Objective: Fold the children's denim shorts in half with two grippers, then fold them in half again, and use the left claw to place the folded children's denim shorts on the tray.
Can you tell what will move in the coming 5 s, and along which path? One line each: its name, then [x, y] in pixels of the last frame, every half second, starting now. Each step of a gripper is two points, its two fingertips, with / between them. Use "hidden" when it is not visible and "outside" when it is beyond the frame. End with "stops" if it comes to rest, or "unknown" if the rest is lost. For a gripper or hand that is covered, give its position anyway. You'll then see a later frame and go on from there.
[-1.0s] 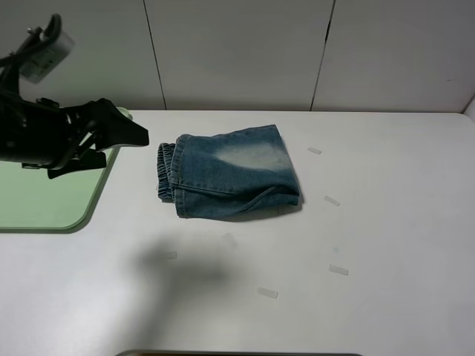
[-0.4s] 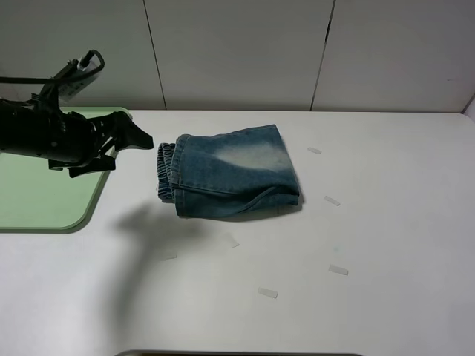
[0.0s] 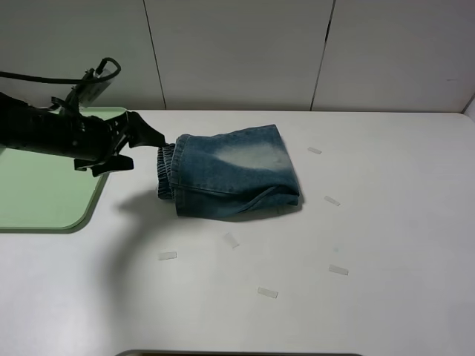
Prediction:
folded blue denim shorts: [230, 172] [230, 172] [231, 172] [246, 173] [243, 171] [164, 167] [103, 159] [65, 156] [47, 157] stops
left gripper: [165, 141]/[134, 164] [183, 160]/[153, 178] [196, 162]/[169, 177] [204, 168]/[191, 177] [200, 159]/[195, 164] [136, 145]/[132, 149] [82, 136]/[78, 139] [48, 144]/[45, 148] [30, 151]/[26, 155] [23, 152]/[18, 157] [20, 143]/[11, 155]

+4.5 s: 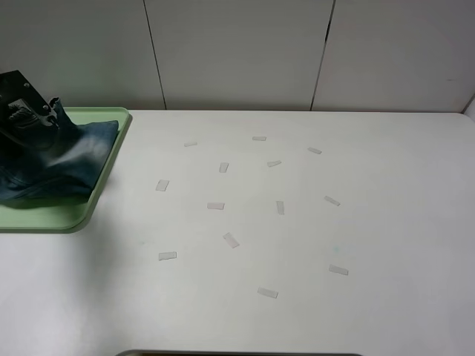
left gripper: [22, 152]/[18, 157] [20, 143]/[11, 155] [18, 134]/[4, 153] outside outside outside outside outside outside outside outside

